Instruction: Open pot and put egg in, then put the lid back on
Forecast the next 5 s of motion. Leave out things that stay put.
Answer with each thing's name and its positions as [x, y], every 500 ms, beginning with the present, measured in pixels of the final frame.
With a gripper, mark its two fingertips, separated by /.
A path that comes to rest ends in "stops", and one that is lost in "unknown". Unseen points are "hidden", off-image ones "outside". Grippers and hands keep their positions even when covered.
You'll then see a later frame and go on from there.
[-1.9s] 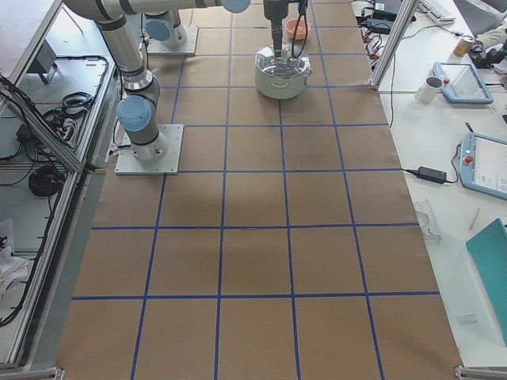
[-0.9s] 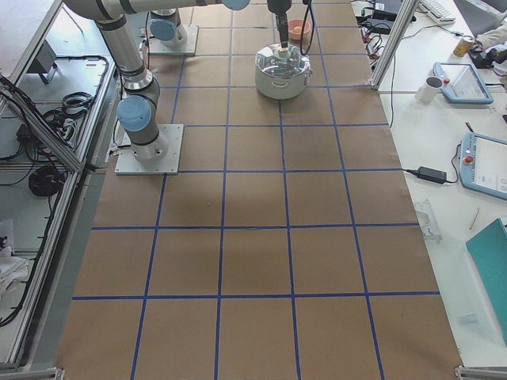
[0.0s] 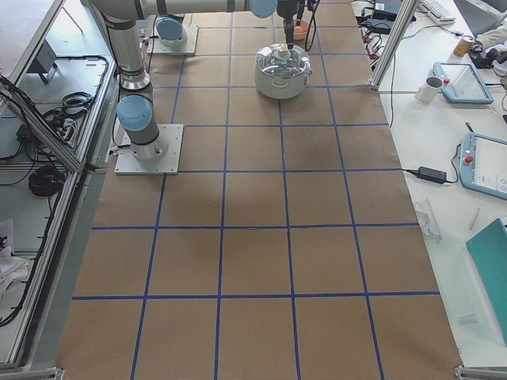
left gripper: [290, 49]/[289, 44] [287, 51]/[287, 46] [285, 54]/[284, 48] [283, 56]/[282, 50] [284, 55]/[283, 50] [286, 51]/[285, 47] [289, 48]/[288, 44] [287, 51]/[286, 47] [284, 57]/[283, 53] [282, 59]/[282, 55] [281, 59]/[281, 55]

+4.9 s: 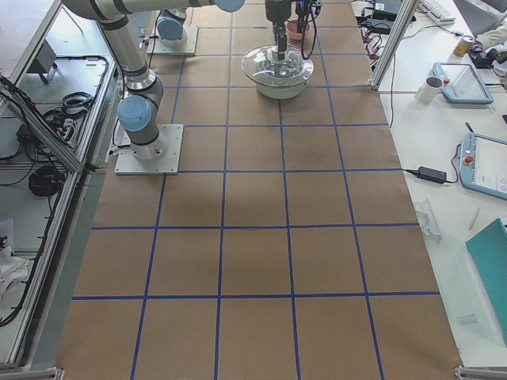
glass pot lid: [277, 65] [277, 65] [277, 65] [277, 65] [277, 65] [277, 65] [277, 65] [277, 65] [278, 64] [281, 60] [283, 56]
brown egg: [298, 30] [297, 28] [295, 25] [295, 24] hidden [285, 70] stops
right gripper: [299, 32]/[299, 28] [297, 30]/[297, 26] [295, 27]/[295, 23] [291, 30]/[291, 27] [287, 44]/[287, 40] [284, 66]/[284, 63] [283, 63]/[283, 59] [283, 51]/[283, 46] [283, 42]/[283, 37] outside outside

